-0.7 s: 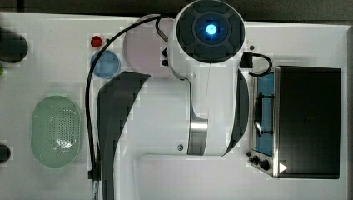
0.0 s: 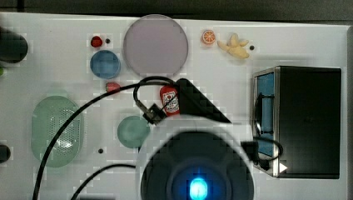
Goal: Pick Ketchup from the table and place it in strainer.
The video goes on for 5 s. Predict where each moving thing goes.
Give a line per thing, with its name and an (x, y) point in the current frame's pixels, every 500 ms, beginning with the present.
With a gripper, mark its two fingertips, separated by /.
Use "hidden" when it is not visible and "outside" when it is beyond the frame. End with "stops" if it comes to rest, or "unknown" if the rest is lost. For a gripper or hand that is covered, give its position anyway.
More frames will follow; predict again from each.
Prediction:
red ketchup bottle: (171, 105) (171, 105) (171, 105) hidden (171, 105) (171, 104) (170, 107) hidden hidden (91, 115) (58, 120)
gripper: (193, 150)/(163, 119) (191, 123)/(163, 107) (192, 111)/(165, 110) (183, 106)/(159, 109) (183, 112)/(162, 116) (181, 112)/(165, 114) (182, 120)/(166, 122) (187, 108)/(166, 110) (145, 105)/(121, 105) (93, 129)/(71, 130) (57, 135)/(35, 135)

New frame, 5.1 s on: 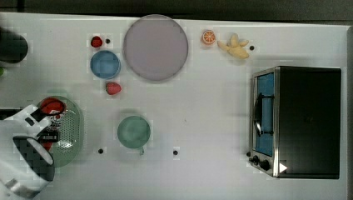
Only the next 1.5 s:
red ketchup bottle: (50, 122) (59, 122) (64, 124) hidden
gripper: (54, 135)/(32, 135) (62, 135)/(37, 133) (66, 130)/(38, 127) (101, 118)/(72, 107)

